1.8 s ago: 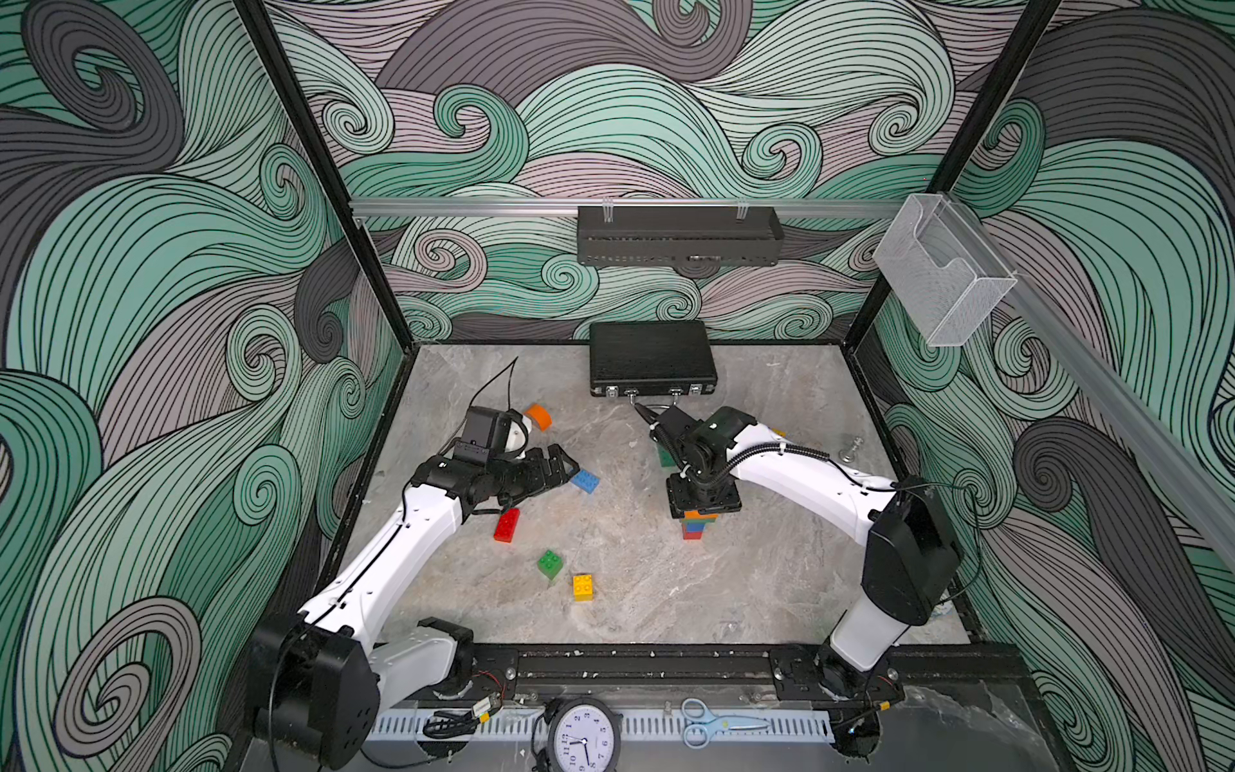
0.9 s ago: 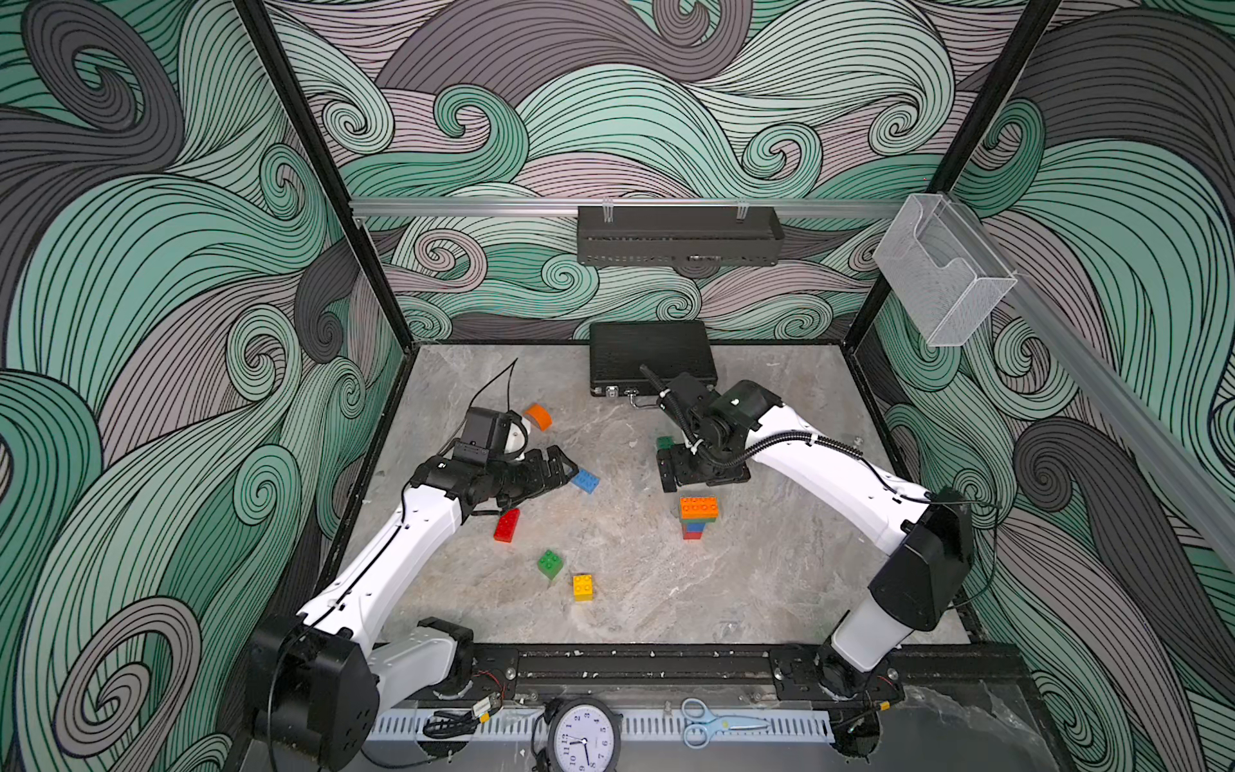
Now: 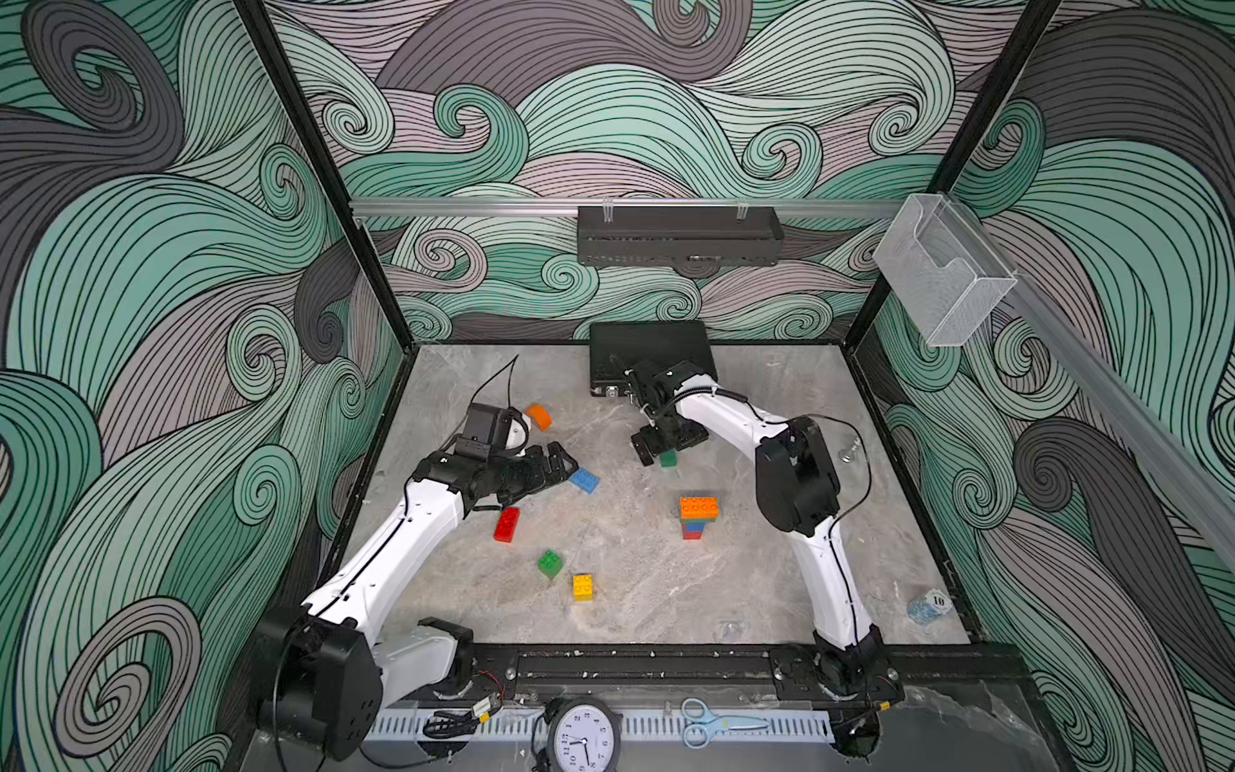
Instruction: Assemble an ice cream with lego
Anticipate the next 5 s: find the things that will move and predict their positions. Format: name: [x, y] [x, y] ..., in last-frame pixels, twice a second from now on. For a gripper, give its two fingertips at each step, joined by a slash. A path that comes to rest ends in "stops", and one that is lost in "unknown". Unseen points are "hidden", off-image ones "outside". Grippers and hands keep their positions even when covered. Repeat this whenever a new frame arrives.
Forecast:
long green lego brick: [666, 452] [674, 447] [679, 440] [679, 438] [679, 438] [679, 438] [684, 443] [697, 456] [710, 468] [707, 487] [702, 504]
robot's right gripper: [650, 461]/[690, 444] [668, 455]/[707, 437] [687, 444]/[727, 429] [662, 427]/[703, 421] [666, 440]/[700, 436] [666, 437]/[697, 434] [668, 438]/[695, 435] [681, 433]/[709, 430] [694, 461]/[727, 459] [693, 499]/[728, 497] [685, 502]/[720, 500]

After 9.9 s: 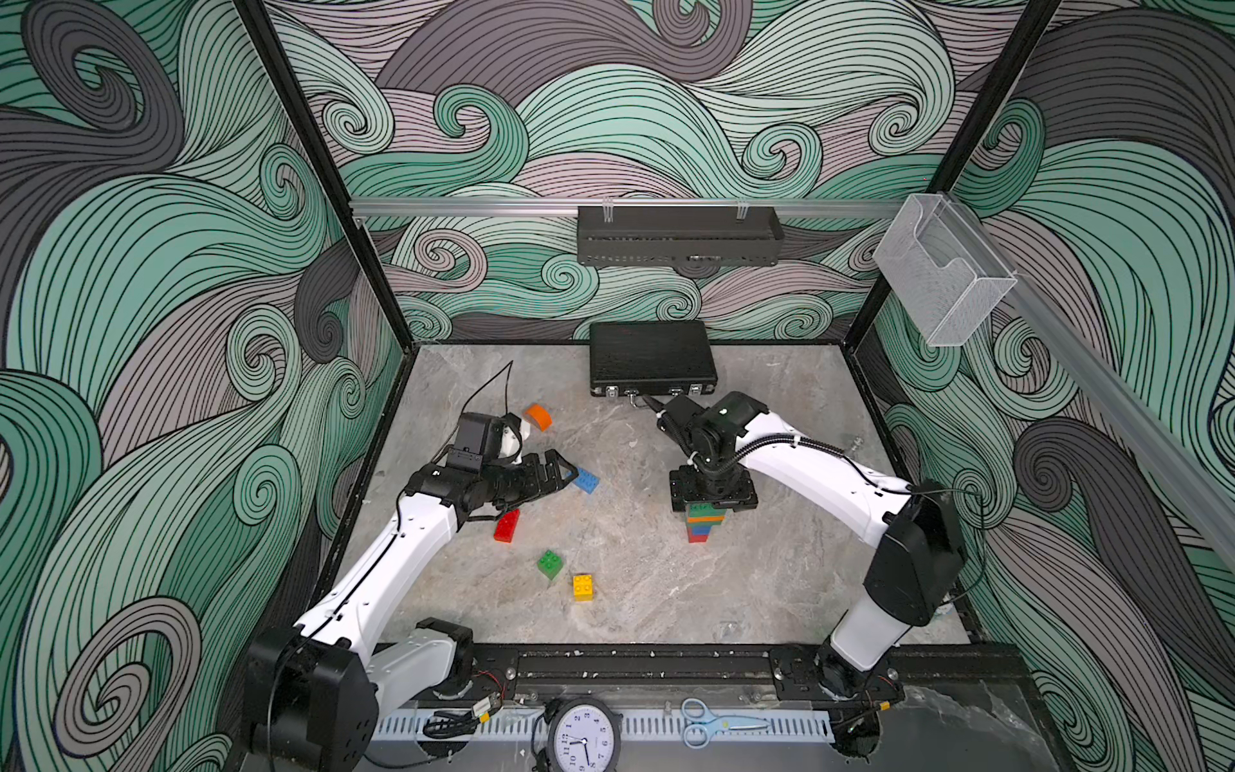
long yellow lego brick: hidden hidden [776, 444] [776, 444] [776, 444] [776, 444] [776, 444] [776, 444] [764, 443] [744, 443] [724, 442]
robot's right gripper: [684, 510]/[733, 509] [715, 472]/[767, 475] [744, 445]/[785, 451] [757, 434]/[786, 440] [763, 432]/[788, 437] [766, 433]/[788, 438] [765, 437]/[785, 441] [768, 438]/[783, 441] [768, 434]/[783, 437] [736, 423]/[749, 419] [722, 451]/[727, 436]

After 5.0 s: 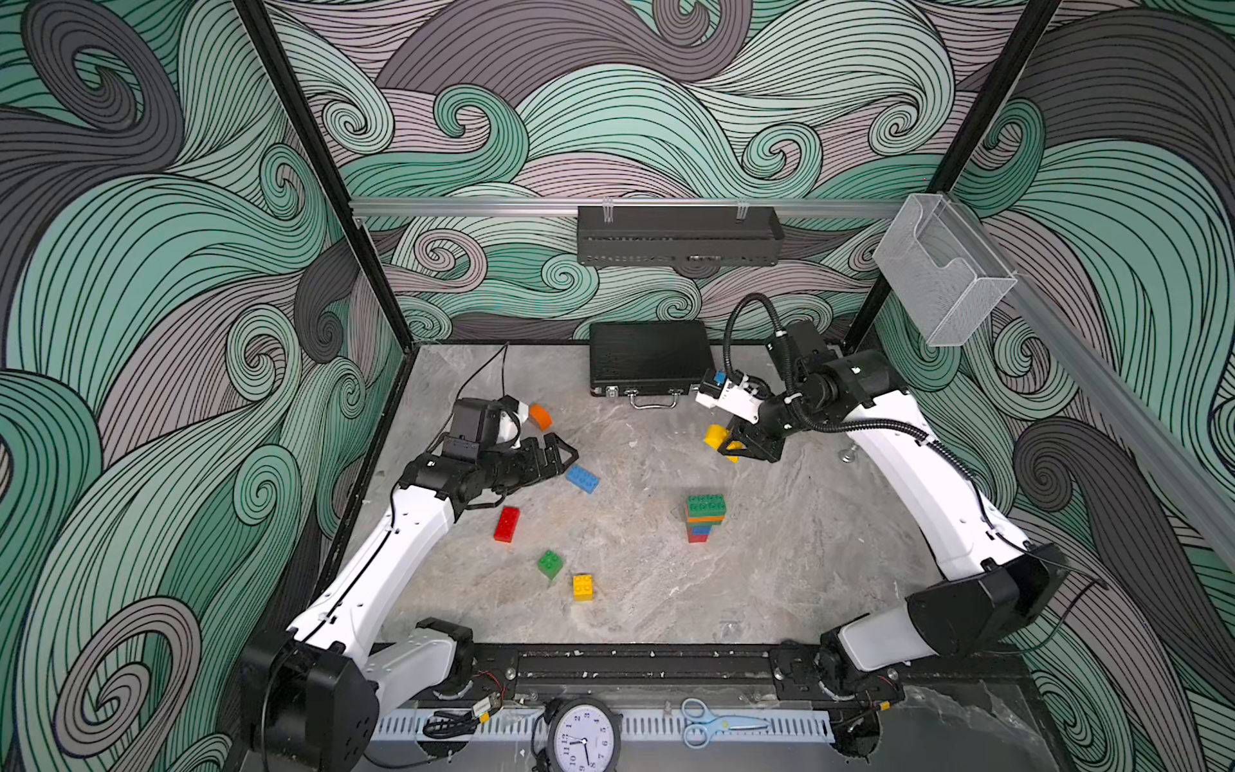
long yellow lego brick: [724, 442] [715, 469] [707, 490] stops
robot's right gripper: [722, 451]/[727, 436] [723, 492]/[718, 475] [715, 501]/[709, 484] stops

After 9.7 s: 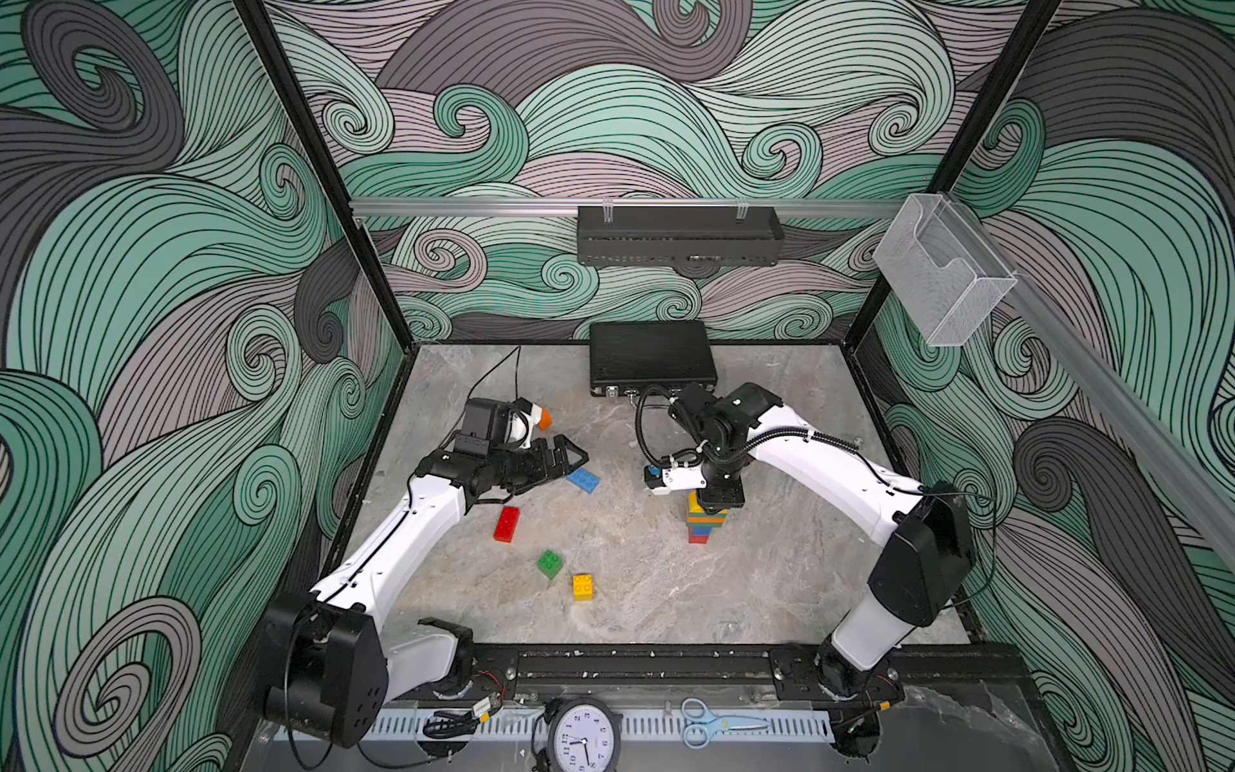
robot's right gripper: [710, 515]/[708, 499] [710, 516]/[707, 499] [709, 514]/[707, 498] [709, 514]/[707, 498] [712, 531]/[708, 509] [714, 532]/[710, 506] [714, 529]/[709, 491] [714, 525]/[717, 475] [717, 513]/[749, 465] [707, 522]/[753, 486] [688, 534]/[737, 507]

